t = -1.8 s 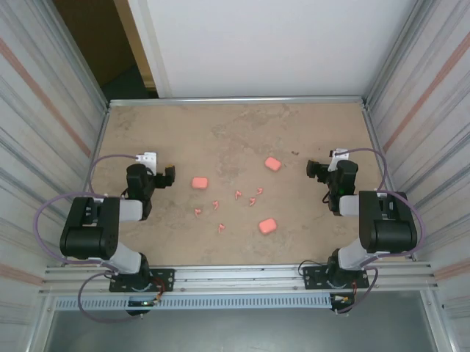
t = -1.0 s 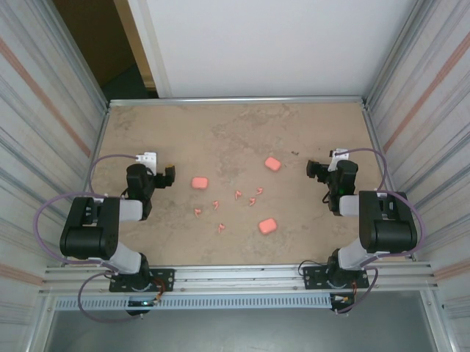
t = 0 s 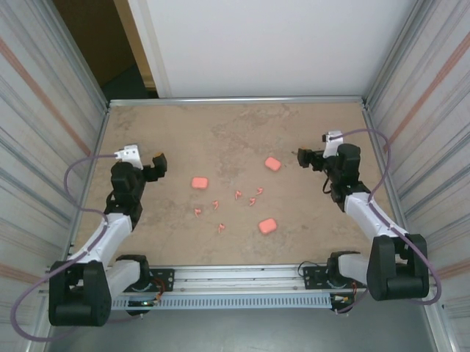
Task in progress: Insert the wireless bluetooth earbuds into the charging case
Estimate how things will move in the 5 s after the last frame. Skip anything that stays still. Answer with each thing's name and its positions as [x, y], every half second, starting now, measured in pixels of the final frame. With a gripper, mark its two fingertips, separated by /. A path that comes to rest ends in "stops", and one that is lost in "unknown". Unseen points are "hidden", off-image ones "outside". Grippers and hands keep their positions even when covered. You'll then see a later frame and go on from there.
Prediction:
pink charging case: [200, 183] [200, 183] [200, 183] [200, 183] [200, 183] [200, 183] [200, 183] [200, 182] [204, 174] [211, 165] [218, 160]
robot's left gripper: [133, 158]/[159, 154] [146, 177]/[166, 167] [147, 182]/[167, 172] [147, 184]/[166, 173] [147, 184]/[166, 174] [145, 184]/[165, 174] [145, 184]/[165, 174] [146, 184]/[166, 174] [156, 181]/[174, 173] [175, 163]/[186, 163] [203, 163]/[211, 167]
robot's right gripper: [303, 148]/[328, 145] [253, 160]/[271, 144] [222, 176]/[232, 154] [208, 186]/[212, 162] [204, 192]/[207, 170] [202, 191]/[204, 174] [202, 189]/[204, 176] [201, 186]/[202, 178] [206, 180]/[207, 170] [217, 171]/[220, 160] [221, 166]/[224, 155]

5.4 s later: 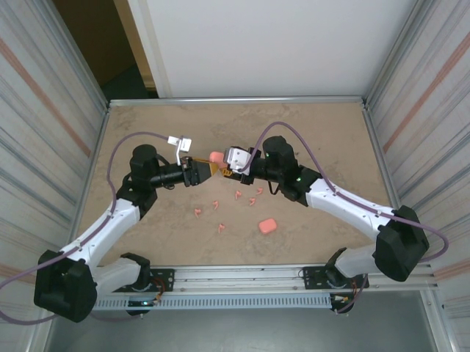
pink charging case: [218, 159] [218, 160] [218, 159] [218, 159] [219, 162] [222, 164] [222, 164] [222, 164] [217, 164] [212, 164] [208, 165]
robot's left gripper: [213, 164]/[218, 168] [216, 164]/[218, 166] [217, 164]/[219, 165] [216, 162]/[218, 164] [220, 168]/[222, 172] [221, 167]/[223, 171] [221, 167]/[223, 172] [221, 166]/[223, 171] [221, 169]/[223, 174] [214, 168]/[217, 173] [206, 169]/[209, 174]
robot's right gripper: [222, 167]/[225, 155] [221, 167]/[224, 155] [221, 167]/[224, 155] [220, 176]/[231, 148] [229, 171]/[240, 150] [230, 169]/[240, 149] [230, 167]/[239, 150] [229, 163]/[238, 147] [231, 157]/[240, 141] [238, 160]/[249, 144] [242, 172]/[254, 162]

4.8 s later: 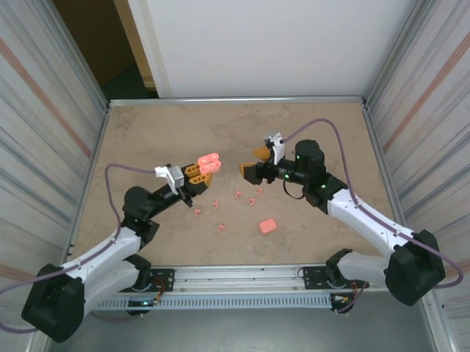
pink earbud: [238, 194] [238, 194] [238, 194] hidden hidden hidden hidden hidden hidden [233, 169] [229, 166]
robot's right gripper: [241, 165]/[253, 153] [239, 180]/[252, 170] [233, 187]/[244, 178] [234, 192]/[243, 184] [233, 193]/[241, 187] [233, 195]/[240, 189] [235, 195]/[239, 191] [236, 194]/[238, 192] [236, 187]/[239, 184] [235, 171]/[238, 168] [231, 167]/[234, 163]

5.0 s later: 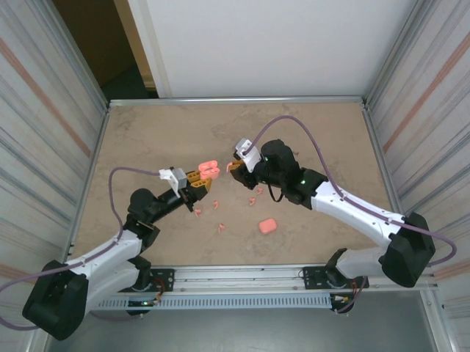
pink earbud: [229, 166] [221, 163] [213, 163] [210, 166] [208, 170] [206, 174] [204, 173] stops
robot's right gripper: [231, 167]/[234, 163] [223, 163]/[226, 159] [214, 164]/[217, 159] [210, 166]/[213, 161] [209, 170]/[212, 165] [208, 175]/[213, 163] [217, 167]/[229, 149] [243, 168]/[258, 160] [249, 193]/[264, 191] [249, 201]/[261, 200] [246, 197]/[257, 197]

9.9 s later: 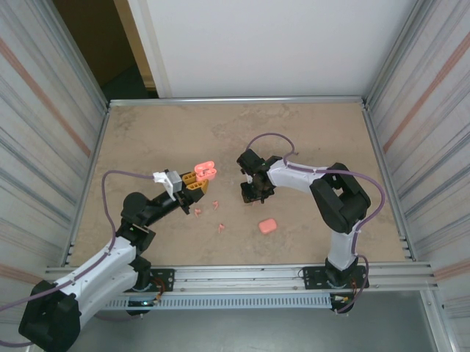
pink charging case: [206, 172] [205, 172] [205, 172] [209, 172] [213, 170] [214, 170] [214, 170] [214, 170] [214, 169] [216, 165] [220, 158]
pink earbud: [201, 175] [201, 175] [201, 175] [205, 175] [209, 173] [210, 172] [210, 172] [210, 172] [210, 172] [211, 168] [216, 161]
pink earbud: [254, 202] [252, 202] hidden hidden hidden hidden [220, 168] [219, 170] [220, 170] [222, 165] [226, 158]
robot's left gripper: [204, 177]/[207, 181] [204, 177]/[207, 181] [204, 177]/[207, 181] [208, 176]/[211, 180] [213, 176]/[215, 180] [214, 176]/[216, 180] [214, 176]/[216, 180] [214, 175]/[216, 179] [213, 175]/[216, 179] [215, 170]/[217, 174] [221, 162]/[223, 167]
robot's right gripper: [248, 198]/[254, 197] [249, 198]/[253, 197] [247, 183]/[251, 182] [241, 165]/[245, 163] [229, 158]/[232, 155] [220, 163]/[223, 160] [219, 165]/[223, 161] [216, 169]/[221, 163] [226, 155]/[237, 145] [244, 155]/[258, 145] [245, 155]/[252, 144]

